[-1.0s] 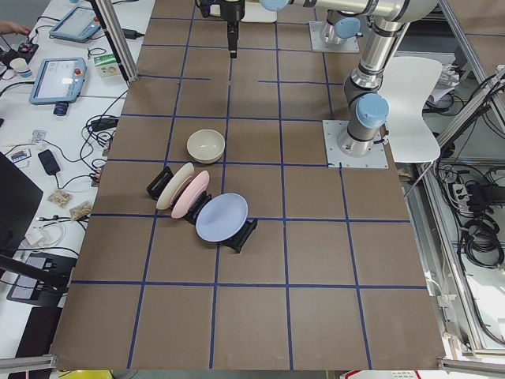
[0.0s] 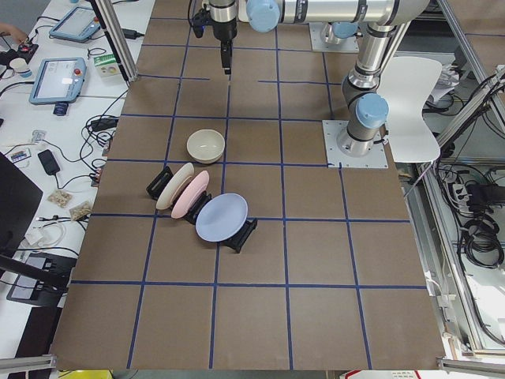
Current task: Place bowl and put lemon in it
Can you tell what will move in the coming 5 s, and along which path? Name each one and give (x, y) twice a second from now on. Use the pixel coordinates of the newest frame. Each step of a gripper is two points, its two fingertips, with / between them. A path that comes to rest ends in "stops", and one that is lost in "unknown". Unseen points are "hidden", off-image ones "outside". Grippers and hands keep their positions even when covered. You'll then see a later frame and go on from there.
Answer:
cream bowl: (206, 146) (206, 146) (206, 146) (206, 146) (206, 146) (206, 145) (206, 143) (207, 134) (210, 94) (217, 79) (224, 72)
right black gripper (near arm): (227, 74)/(227, 70) (212, 112)/(212, 107) (197, 147)/(199, 142) (199, 153)/(200, 148) (200, 159)/(202, 153) (201, 162)/(203, 157) (202, 160)/(203, 156) (203, 151)/(204, 148) (208, 110)/(209, 107) (214, 93)/(215, 90) (220, 83)/(221, 80)

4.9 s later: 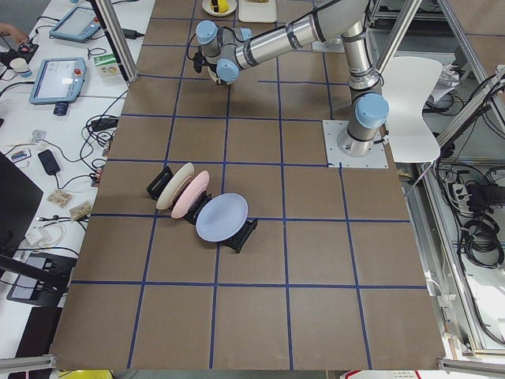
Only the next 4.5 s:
yellow lemon: (220, 6) hidden hidden hidden hidden (226, 74) stops
left black gripper (far arm): (216, 12)/(219, 6) outside outside outside outside (224, 76)/(226, 70) outside outside outside outside
right black gripper (near arm): (220, 84)/(221, 81) (221, 82)/(221, 79) (221, 81)/(222, 77) (222, 79)/(222, 75) (225, 73)/(225, 69) (228, 67)/(228, 63) (230, 63)/(230, 59) (232, 61)/(232, 58) stops

